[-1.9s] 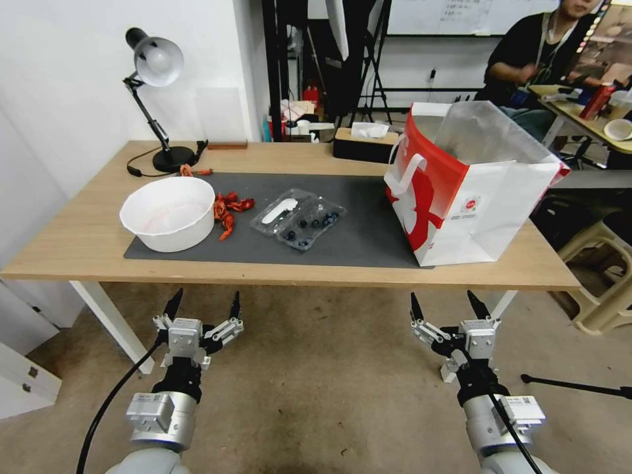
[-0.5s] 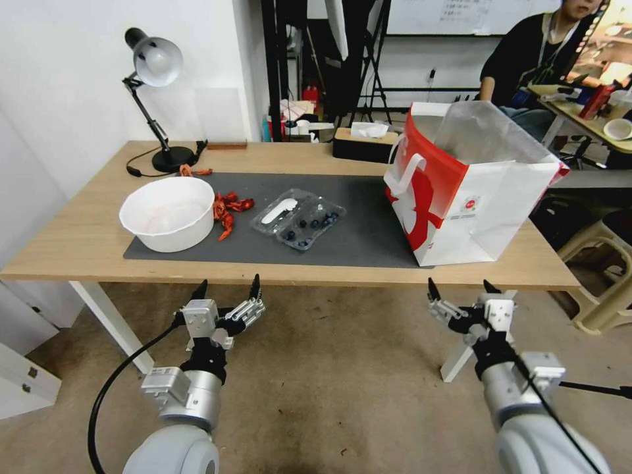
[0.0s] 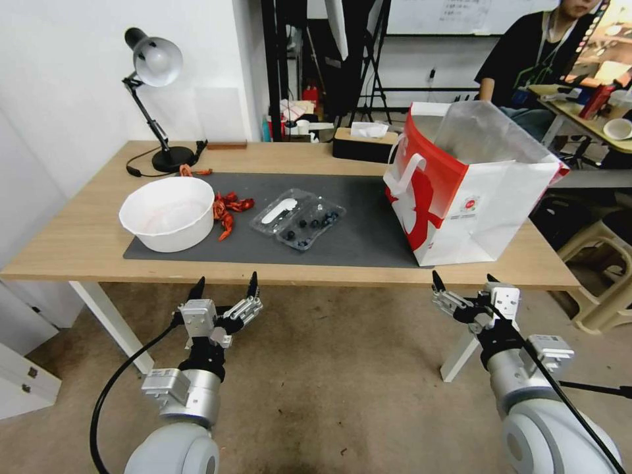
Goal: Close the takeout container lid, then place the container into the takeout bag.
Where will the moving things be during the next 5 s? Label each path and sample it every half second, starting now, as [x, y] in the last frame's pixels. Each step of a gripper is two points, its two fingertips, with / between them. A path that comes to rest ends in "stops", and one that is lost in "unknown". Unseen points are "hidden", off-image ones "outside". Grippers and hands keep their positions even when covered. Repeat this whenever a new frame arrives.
robot's left gripper: [208, 278]/[257, 274] [207, 279]/[256, 275] [201, 281]/[251, 277] [197, 284]/[248, 281] stops
robot's right gripper: [479, 269]/[427, 267] [418, 248]/[374, 250] [380, 236]/[340, 238] [351, 232]/[311, 233] [339, 230]/[300, 232] [341, 235]/[303, 237] [349, 239]/[311, 240] [365, 239]/[327, 239] [378, 236]/[339, 235] [382, 211]/[341, 208] [433, 217]/[378, 225]

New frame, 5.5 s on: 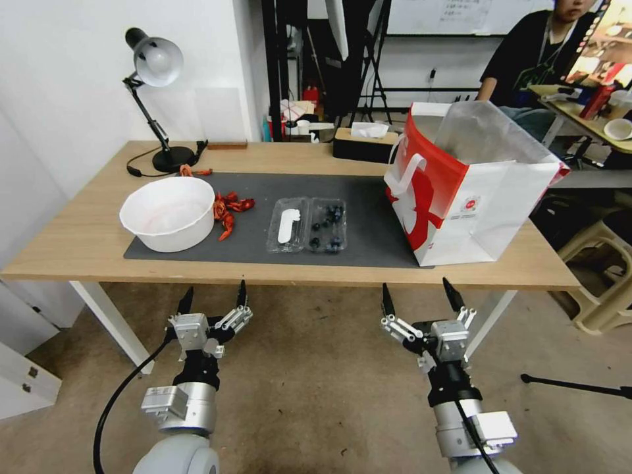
clear plastic takeout container: [307, 225] [307, 225] [307, 225] [307, 225] [307, 225] [307, 225] [310, 220] [313, 217] [319, 217] stops
robot's left gripper: [195, 289]/[244, 282] [207, 280]/[254, 274] [255, 271]/[278, 251] [291, 261]/[301, 230] [298, 253]/[308, 220] [294, 253]/[304, 221] [285, 239]/[302, 213] [288, 222]/[309, 200] [298, 214]/[320, 193] [312, 211]/[330, 186] [318, 211]/[332, 184]
robot's right gripper: [442, 280]/[385, 286] [439, 285]/[382, 289] [425, 282]/[371, 287] [427, 291]/[375, 294] [431, 295]/[378, 298] [433, 295]/[380, 297] [432, 295]/[380, 297] stops

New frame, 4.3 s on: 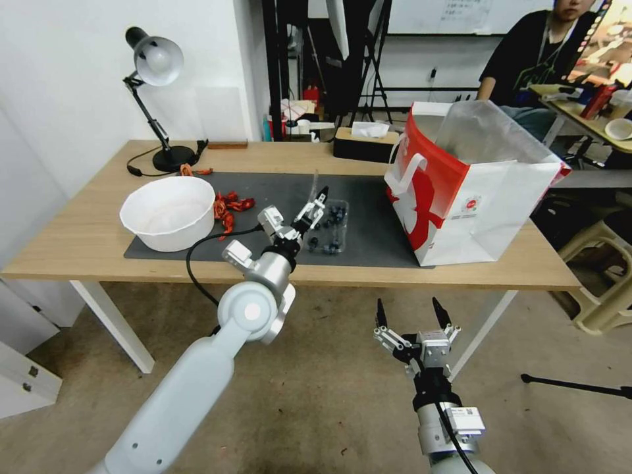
robot's left gripper: [308, 211]/[329, 188] [316, 213]/[332, 186] [323, 208]/[332, 189] [328, 213]/[330, 209] [336, 227]/[336, 227] [333, 234]/[333, 234] [333, 234]/[333, 233] [332, 231]/[332, 231] stops
robot's right gripper: [432, 299]/[380, 301] [433, 300]/[381, 301] [434, 300]/[382, 302] [434, 301]/[381, 302] [434, 300]/[382, 301] [438, 286]/[386, 285] [421, 255]/[380, 247] [388, 237]/[355, 222] [364, 226]/[335, 210] [350, 226]/[329, 215] [341, 224]/[337, 222]

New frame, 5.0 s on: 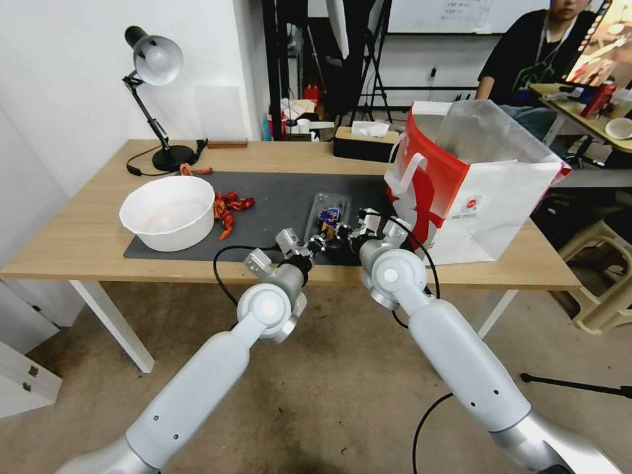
clear plastic takeout container: [328, 221] [327, 222] [328, 223] [336, 223] [350, 197] [373, 132] hidden hidden hidden hidden hidden
robot's left gripper: [328, 232]/[328, 232] [297, 224]/[301, 222] [225, 239]/[254, 239] [194, 262]/[240, 264] [180, 284]/[226, 284] [175, 285]/[222, 285] [177, 282]/[224, 282] stops
robot's right gripper: [341, 224]/[337, 222] [339, 225]/[339, 225] [339, 225]/[339, 225] [355, 226]/[354, 226] [351, 220]/[351, 219] [375, 140]/[375, 140] [492, 82]/[492, 82] [510, 123]/[494, 113] [498, 99]/[466, 82] [444, 162]/[395, 183] [447, 241]/[394, 253]

